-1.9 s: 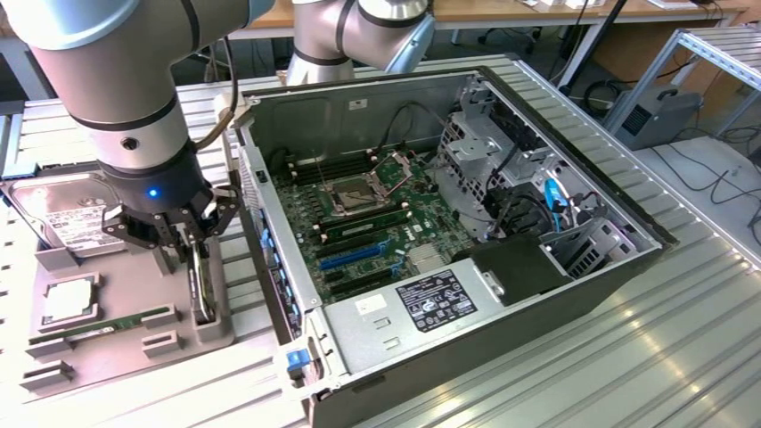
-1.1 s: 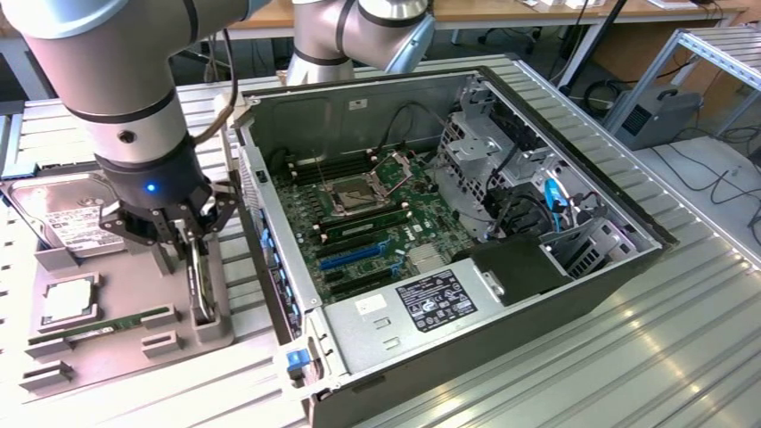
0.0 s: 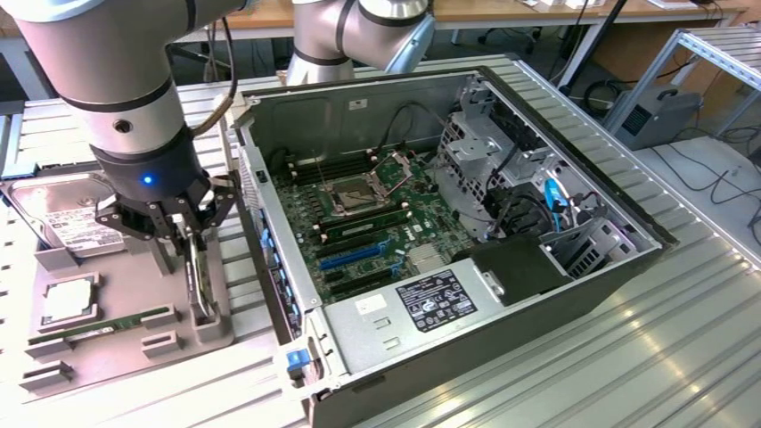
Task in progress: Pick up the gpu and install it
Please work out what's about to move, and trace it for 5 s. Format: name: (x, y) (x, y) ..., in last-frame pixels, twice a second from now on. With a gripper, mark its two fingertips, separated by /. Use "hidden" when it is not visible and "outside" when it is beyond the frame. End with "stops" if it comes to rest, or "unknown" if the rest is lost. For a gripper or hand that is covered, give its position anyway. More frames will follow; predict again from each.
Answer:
graphics card: (196, 272) (195, 271) (193, 269) (192, 266) (191, 264) (190, 261) (189, 259) (187, 256) (185, 253) stops
gripper: (197, 247)/(181, 250) (197, 245)/(180, 248) (196, 242)/(179, 245) (195, 239)/(178, 243) (194, 237)/(177, 240) (193, 234)/(176, 237) (192, 231)/(175, 234) (191, 228)/(173, 231) (189, 224)/(172, 227) stops

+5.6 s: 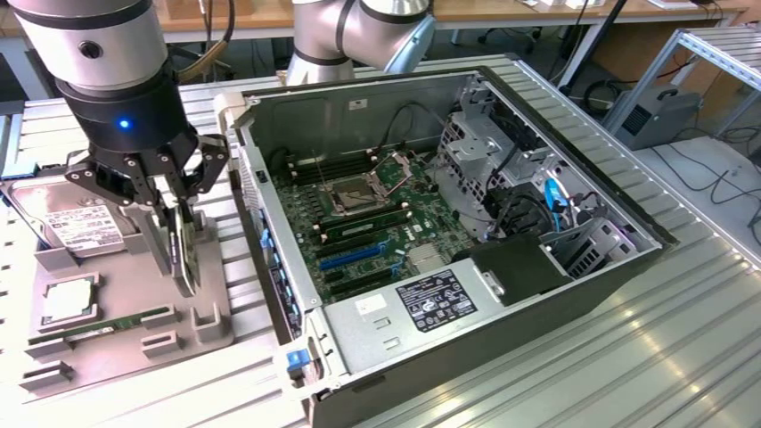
graphics card: (182, 246) (181, 244) (181, 243) (180, 241) (179, 239) (178, 238) (177, 236) (177, 235) (176, 233) stops
gripper: (187, 216)/(169, 219) (186, 214)/(168, 217) (185, 211)/(167, 215) (185, 210)/(166, 213) (184, 207)/(165, 211) (183, 205)/(165, 209) (183, 204)/(164, 207) (182, 203)/(163, 206) stops

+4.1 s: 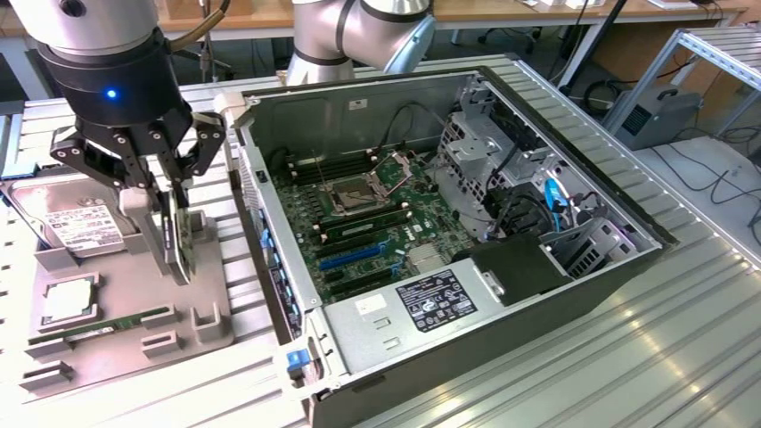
graphics card: (176, 233) (175, 231) (175, 229) (174, 227) (174, 226) (174, 224) (173, 222) (173, 221) stops
gripper: (182, 201)/(163, 204) (181, 199)/(162, 202) (181, 197)/(161, 200) (180, 196)/(161, 199) (179, 194)/(160, 197) (179, 192)/(159, 195) (178, 190)/(158, 193) (177, 188)/(158, 191) stops

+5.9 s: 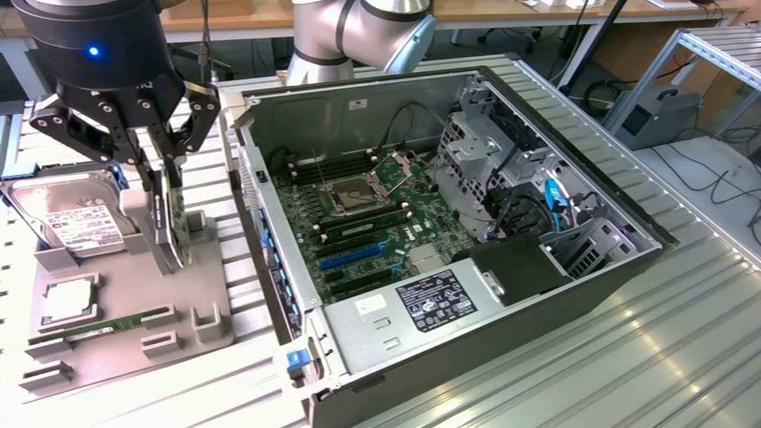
graphics card: (170, 213) (169, 211) (168, 210) (167, 208) (167, 206) (166, 204) (165, 201) (165, 200) (164, 198) (163, 195) (161, 190)
gripper: (175, 180)/(155, 184) (174, 179)/(154, 182) (174, 177)/(153, 180) (173, 176)/(153, 179) (172, 173)/(152, 176) (172, 171)/(151, 174) (171, 169)/(150, 172) (170, 166)/(149, 169) (169, 165)/(148, 168) stops

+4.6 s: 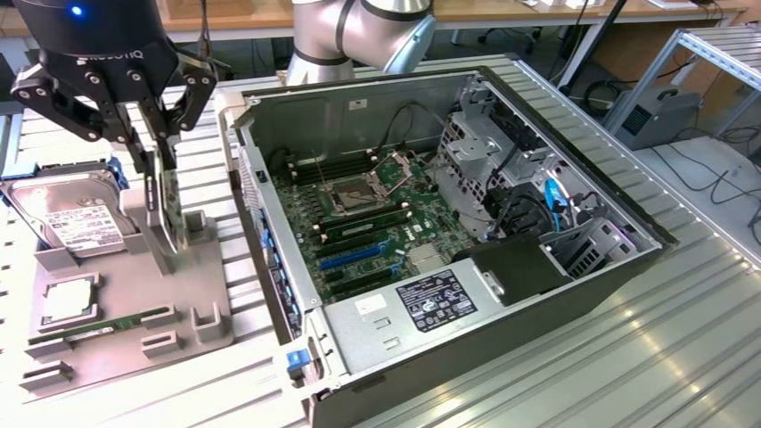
graphics card: (163, 195) (160, 189) (157, 182) (155, 176) (153, 172) (152, 169) (151, 166) (152, 166) (154, 165) (159, 164) (163, 164)
gripper: (169, 162)/(147, 165) (167, 158)/(146, 161) (164, 150)/(142, 153) (161, 138)/(138, 141) (159, 134)/(136, 137) (157, 129)/(134, 132) (156, 126)/(133, 129) (157, 126)/(133, 129) (160, 126)/(137, 128) (166, 125)/(143, 128) (171, 124)/(148, 127)

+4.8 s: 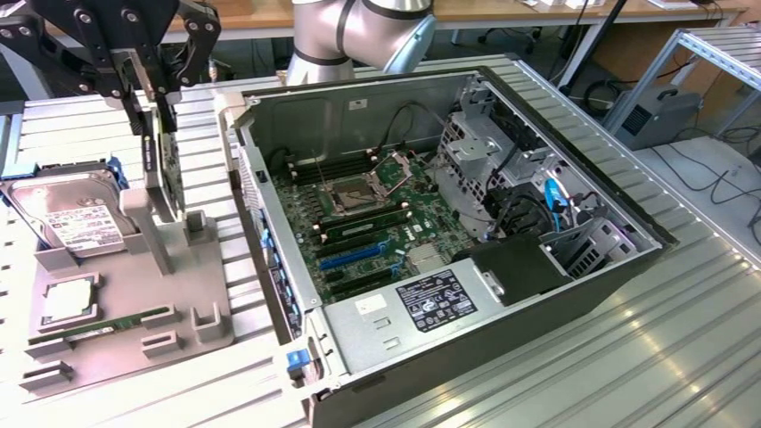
graphics card: (162, 164) (166, 163) (169, 162) (172, 162) (176, 162) (180, 161) (184, 160) (188, 160) (191, 160) stops
gripper: (169, 125)/(146, 127) (174, 124)/(151, 126) (176, 124)/(154, 126) (179, 123)/(157, 126) (182, 123)/(160, 125) (185, 122)/(163, 125) (190, 122)/(167, 124) (193, 121)/(171, 124) (196, 121)/(174, 123) stops

